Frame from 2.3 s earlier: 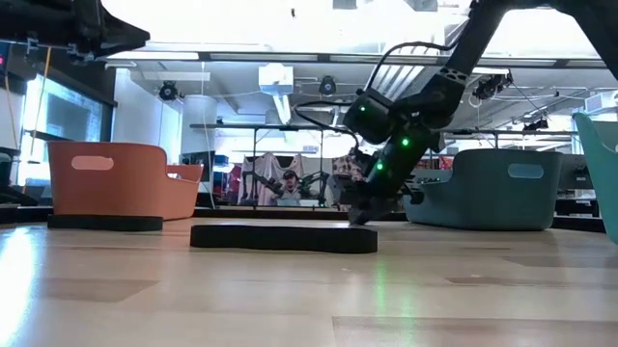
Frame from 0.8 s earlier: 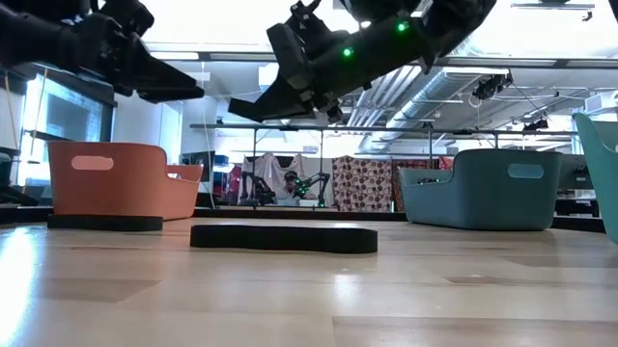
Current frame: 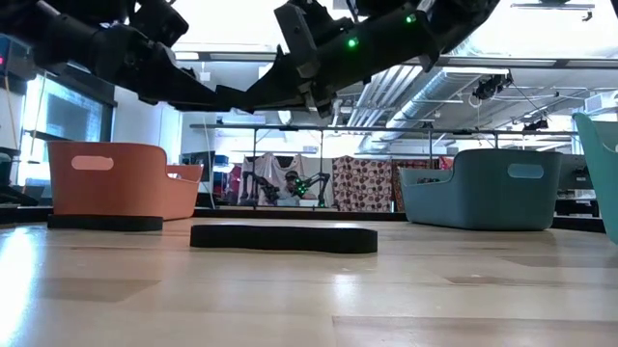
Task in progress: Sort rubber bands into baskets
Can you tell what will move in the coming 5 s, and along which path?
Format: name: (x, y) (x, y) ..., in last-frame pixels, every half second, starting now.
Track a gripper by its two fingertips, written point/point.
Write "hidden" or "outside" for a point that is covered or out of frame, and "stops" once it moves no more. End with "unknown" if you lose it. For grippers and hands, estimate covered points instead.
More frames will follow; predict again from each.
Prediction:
small black rubber band: (233, 98) (233, 97) (233, 96) (214, 107) (161, 119) hidden hidden hidden hidden hidden hidden
robot's left gripper: (230, 107)/(219, 101) (233, 98)/(219, 90) (230, 94)/(230, 94) (214, 99)/(214, 99) (160, 113)/(160, 113) (152, 138)/(152, 138) (150, 168)/(151, 169) (154, 154)/(160, 156) (177, 121)/(181, 115) (169, 71)/(156, 56) (152, 119)/(136, 109)
robot's right gripper: (241, 106)/(241, 106) (240, 105)/(240, 105) (240, 106)/(242, 108) (248, 124)/(260, 129) (251, 129)/(263, 134) (250, 129)/(262, 134) (251, 130)/(263, 135) (251, 130)/(263, 135) (251, 130)/(263, 135) (252, 131)/(264, 137) (257, 141)/(269, 145)

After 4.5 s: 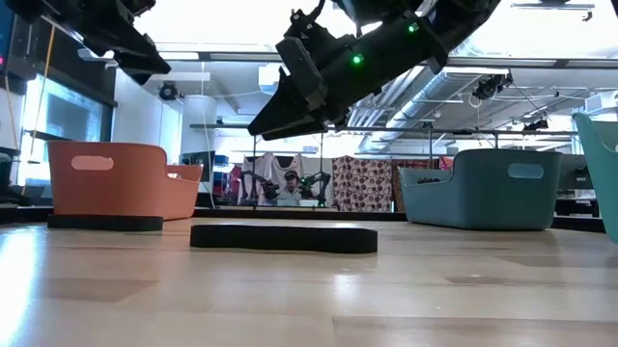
wide black rubber band: (105, 223) (105, 223) (105, 223) (107, 221) (126, 202) (180, 145) (171, 123) (141, 147) hidden hidden hidden
robot's left gripper: (169, 71)/(156, 56) (152, 119)/(136, 109) (138, 196)/(125, 197) (148, 225)/(138, 230) (165, 196)/(164, 196) (199, 108)/(199, 108) (180, 102)/(180, 102) (149, 134)/(149, 134) (149, 158)/(150, 159) (159, 130)/(164, 134) (188, 119)/(190, 119)
robot's right gripper: (252, 131)/(264, 137) (257, 141)/(269, 145) (256, 139)/(268, 143) (257, 140)/(268, 144) (258, 142)/(269, 146) (259, 144)/(270, 147) (260, 145)/(271, 149) (262, 148)/(273, 151) (262, 148)/(273, 151) (262, 148)/(273, 151) (291, 180)/(299, 181)

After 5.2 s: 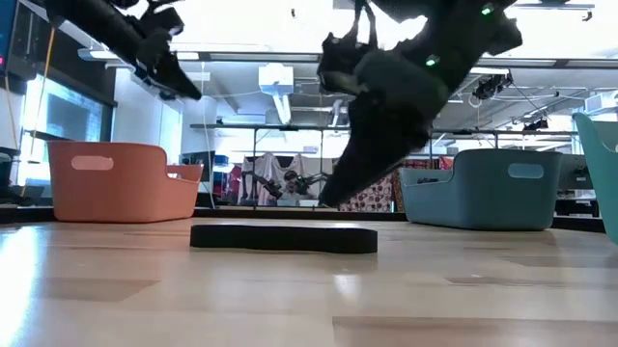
wide black rubber band: (284, 238) (284, 238) (286, 237) (261, 221) (228, 195) (218, 174) (216, 151) (212, 123) (184, 110) (153, 126) hidden
robot's left gripper: (200, 99)/(201, 99) (208, 83)/(207, 82) (204, 79)/(203, 78) (206, 109)/(203, 107) (237, 137)/(228, 131) (262, 131)/(254, 120) (247, 144)/(241, 137) (241, 145)/(241, 145) (211, 108)/(211, 108) (174, 123)/(174, 123) (145, 157)/(145, 157)
robot's right gripper: (325, 202)/(330, 204) (358, 229)/(361, 228) (358, 251)/(358, 245) (330, 225)/(330, 225) (286, 166)/(286, 166) (262, 133)/(263, 133) (262, 123)/(262, 123) (262, 122)/(267, 120) (288, 134)/(298, 128) (295, 160)/(295, 160) (296, 173)/(296, 173)

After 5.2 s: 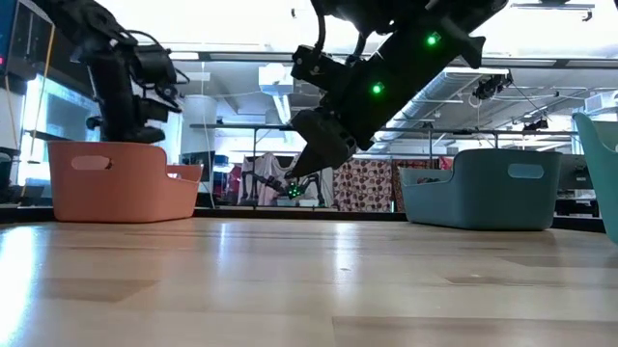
robot's left gripper: (136, 170)/(136, 170) (146, 178)/(146, 178) (157, 174)/(161, 176) (190, 136)/(196, 137) (218, 92)/(221, 89) (225, 55)/(224, 50) (225, 38)/(225, 38) (203, 37)/(203, 37) (178, 38)/(178, 38) (162, 36)/(162, 36) (154, 37)/(154, 37)
robot's right gripper: (296, 174)/(297, 173) (296, 174)/(296, 174) (289, 175)/(289, 175) (258, 173)/(258, 173) (312, 130)/(312, 130) (383, 101)/(383, 101) (432, 103)/(432, 103) (440, 102)/(440, 102) (447, 95)/(447, 95) (450, 89)/(450, 89) (458, 82)/(458, 82)

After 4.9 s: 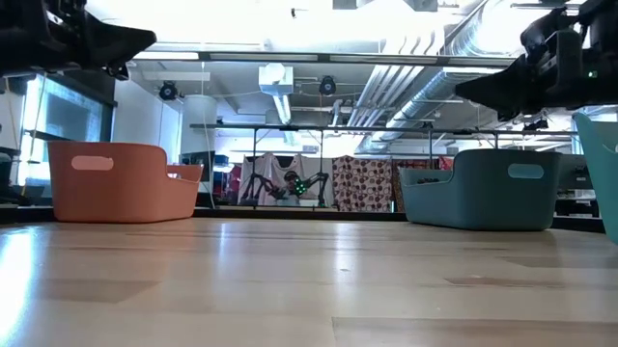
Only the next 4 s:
robot's left gripper: (156, 38)/(155, 38) (156, 36)/(156, 36) (165, 69)/(165, 69) (165, 88)/(165, 88) stops
robot's right gripper: (454, 91)/(454, 91) (479, 74)/(479, 74) (476, 94)/(476, 94) stops

